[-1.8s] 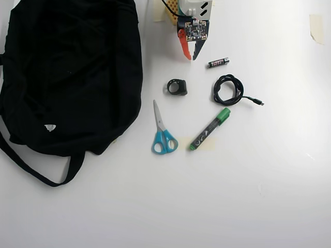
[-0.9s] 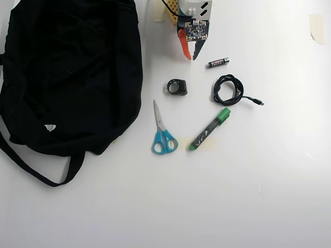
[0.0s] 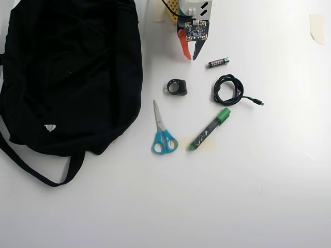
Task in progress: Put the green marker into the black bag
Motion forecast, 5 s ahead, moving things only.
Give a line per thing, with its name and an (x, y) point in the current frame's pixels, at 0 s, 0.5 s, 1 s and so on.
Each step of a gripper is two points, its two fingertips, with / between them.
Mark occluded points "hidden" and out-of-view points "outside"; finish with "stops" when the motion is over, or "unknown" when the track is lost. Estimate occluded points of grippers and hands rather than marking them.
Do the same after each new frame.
gripper: (193, 59)/(193, 59) (194, 59)/(194, 59) (198, 75)/(198, 75) (211, 81)/(211, 81) (224, 95)/(224, 95) (223, 124)/(223, 124) (226, 147)/(226, 147) (225, 149)/(225, 149) (219, 110)/(219, 110) (214, 94)/(214, 94) (213, 93)/(213, 93)

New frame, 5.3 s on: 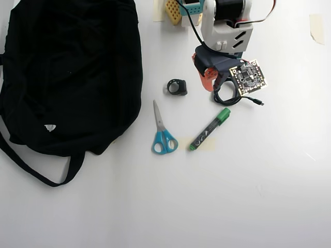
gripper: (215, 95)/(215, 95) (219, 100)/(219, 100) (224, 104)/(223, 104) (225, 117)/(218, 121) (227, 116)/(219, 119) (227, 123)/(216, 127) (225, 129)/(212, 135) (220, 133)/(208, 139) (222, 137)/(210, 143) stops

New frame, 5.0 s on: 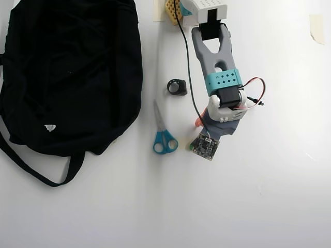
gripper: (220, 137)/(208, 142) (219, 137)/(207, 142) (218, 135)/(207, 140) (217, 131)/(206, 137) (216, 130)/(206, 135) (219, 130)/(209, 136) (224, 135)/(213, 141) (223, 135)/(212, 141) (222, 134)/(212, 139) (219, 129)/(210, 134) (216, 129)/(211, 132)

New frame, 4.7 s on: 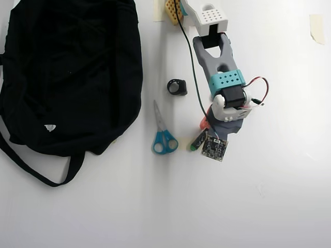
green marker: (210, 130) (212, 132) hidden hidden hidden hidden hidden hidden hidden (215, 88) (196, 80)
gripper: (219, 129)/(210, 134) (216, 129)/(211, 132) (215, 128)/(213, 130) (215, 127)/(212, 129) (215, 124)/(212, 126) (215, 128)/(213, 129) (216, 128)/(213, 130) (218, 126)/(215, 128) (213, 114)/(211, 116) (211, 90)/(208, 92) (200, 77)/(197, 79)

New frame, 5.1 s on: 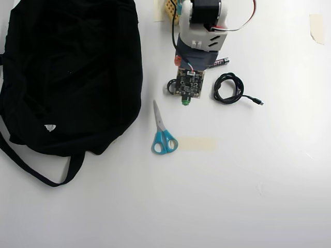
green marker: (191, 78) (140, 60) (91, 27) (73, 31) (77, 40) (81, 49) stops
gripper: (195, 77)/(192, 79) (147, 68)/(143, 68) (92, 37)/(89, 35) (74, 40)/(71, 38) (99, 54)/(98, 54) (171, 59)/(171, 59) (182, 53)/(182, 53) (189, 54)/(189, 54) (191, 55)/(191, 55) (190, 57)/(190, 57) (190, 59)/(190, 59)

